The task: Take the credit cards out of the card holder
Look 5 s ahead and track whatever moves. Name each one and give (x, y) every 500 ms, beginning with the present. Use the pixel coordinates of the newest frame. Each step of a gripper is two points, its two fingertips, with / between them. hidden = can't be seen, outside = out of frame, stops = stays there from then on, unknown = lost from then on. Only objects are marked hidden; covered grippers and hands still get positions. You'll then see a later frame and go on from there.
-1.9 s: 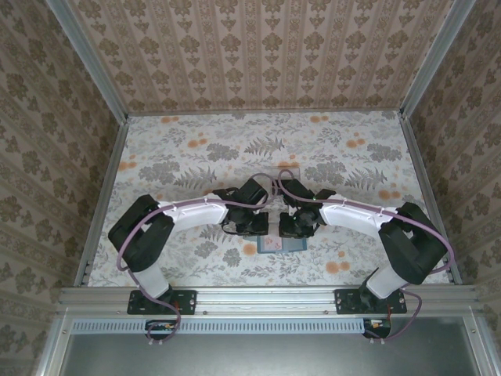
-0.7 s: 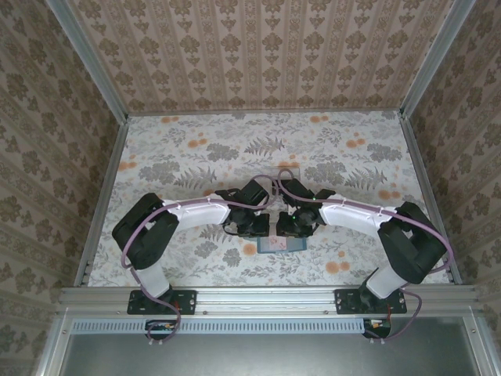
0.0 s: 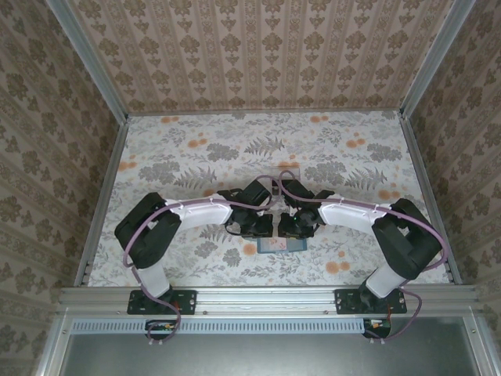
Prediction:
pink patterned credit card: (277, 237) (279, 237) (280, 236) (283, 236) (287, 236) (288, 236) (288, 236) (289, 235) (291, 231) (293, 223) (295, 212)
robot's left gripper: (269, 236)/(270, 236) (270, 237)/(270, 237) (269, 237)/(270, 237) (269, 237)/(270, 237) (269, 237)/(270, 237) (269, 237)/(270, 237) (269, 237)/(270, 237) (269, 237)/(269, 237) (263, 234)/(263, 234) (256, 220)/(256, 220) (244, 205)/(245, 205)
robot's right gripper: (282, 235)/(288, 236) (282, 235)/(286, 236) (279, 232)/(282, 233) (286, 231)/(288, 232) (291, 233)/(293, 233) (290, 232)/(293, 232) (289, 233)/(292, 233) (289, 232)/(290, 232) (290, 226)/(291, 226) (294, 216)/(295, 216) (297, 204)/(297, 203)

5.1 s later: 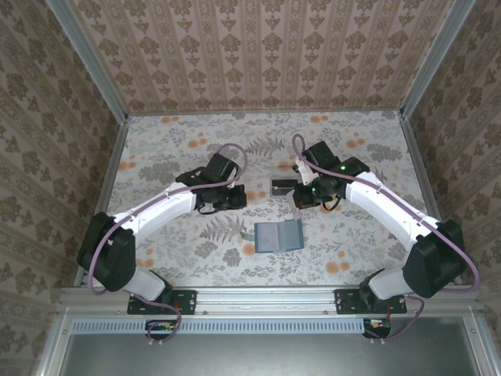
pink patterned credit card: (296, 209) (297, 197) (296, 188) (294, 184) (290, 172) (288, 168) (287, 170) (286, 173) (286, 176) (287, 169) (286, 179)
robot's left gripper: (243, 203)/(244, 203) (232, 197)/(234, 197) (226, 200)/(229, 200) (222, 197)/(225, 196) (223, 197)/(225, 197) (221, 197)/(224, 196) (219, 201)/(222, 200) stops
robot's right gripper: (297, 202)/(297, 202) (306, 198)/(306, 198) (300, 187)/(300, 187) (297, 184)/(297, 184) (290, 172)/(291, 172) (286, 168)/(286, 168) (285, 170)/(285, 170) (286, 177)/(286, 177) (284, 175)/(283, 171) (285, 167)/(285, 163) (284, 182)/(284, 178)

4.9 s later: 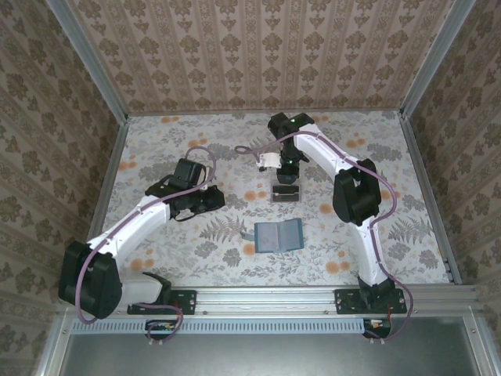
robot's left gripper: (220, 202)/(223, 202) (221, 204)/(223, 203) (221, 204)/(223, 203) (221, 204)/(223, 204) (221, 204)/(223, 203) (227, 208)/(230, 208) (238, 214)/(241, 213) (253, 228)/(255, 227) (252, 235)/(253, 235) (247, 239)/(248, 239) (247, 239)/(248, 239)
robot's right gripper: (285, 182)/(285, 178) (283, 181)/(283, 178) (283, 179)/(283, 179) (283, 181)/(283, 179) (285, 169)/(285, 166) (287, 172)/(288, 170) (291, 173)/(291, 173) (290, 201)/(290, 201) (284, 215)/(286, 216) (277, 226)/(279, 226) (264, 233)/(269, 233)

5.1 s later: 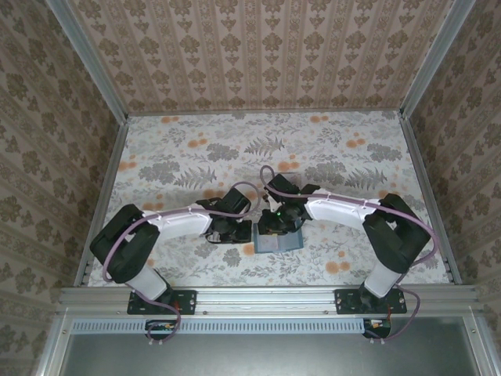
robot's left gripper: (247, 240)/(248, 240) (247, 241)/(247, 241) (247, 241)/(247, 241) (246, 241)/(247, 241) (246, 242)/(246, 242) (245, 243)/(245, 243) (246, 241)/(246, 241) (252, 234)/(253, 234) (262, 232)/(262, 232) (262, 236)/(263, 236) (262, 238)/(262, 238)
robot's right gripper: (261, 233)/(266, 233) (258, 237)/(264, 237) (264, 237)/(276, 236) (271, 235)/(286, 232) (278, 232)/(286, 230) (286, 232)/(287, 231) (294, 235)/(300, 234) (297, 232)/(303, 231) (285, 233)/(288, 233) (271, 234)/(274, 235) (271, 235)/(275, 236)

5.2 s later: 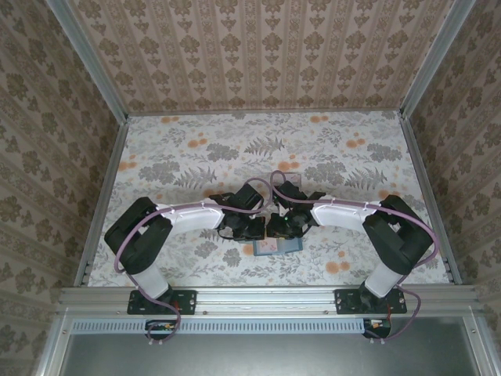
pink patterned credit card: (268, 240) (270, 240) (269, 240) (269, 240) (269, 240) (269, 240) (270, 239) (273, 238) (281, 238) stops
robot's right gripper: (270, 235)/(275, 236) (272, 235)/(279, 236) (272, 231)/(279, 232) (275, 232)/(281, 234) (273, 234)/(279, 235) (273, 235)/(277, 236) (272, 234)/(275, 235) (273, 234)/(274, 234) (284, 231)/(286, 232) (286, 232)/(287, 232) (281, 232)/(285, 233)

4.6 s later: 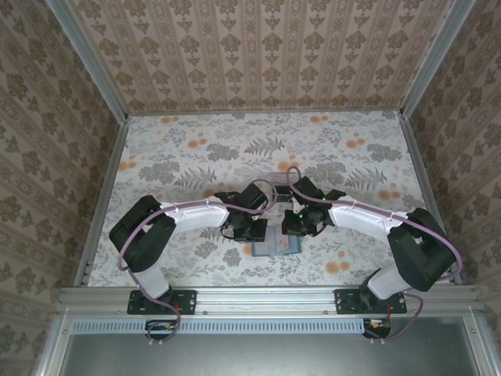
pink patterned credit card: (283, 238) (282, 238) (281, 238) (287, 227) (294, 211) (293, 196) (290, 182) (288, 177) stops
robot's left gripper: (261, 240)/(261, 240) (261, 241)/(261, 241) (258, 242)/(258, 242) (253, 232)/(253, 232) (238, 233)/(238, 233) (232, 233)/(232, 233) (229, 232)/(229, 232) stops
robot's right gripper: (284, 233)/(286, 233) (281, 232)/(284, 232) (282, 232)/(283, 232) (285, 220)/(285, 220) (290, 205)/(290, 205) (291, 194)/(291, 194) (284, 177)/(284, 177) (284, 173)/(284, 173) (285, 179)/(285, 179) (285, 175)/(285, 171) (285, 171)/(286, 167)

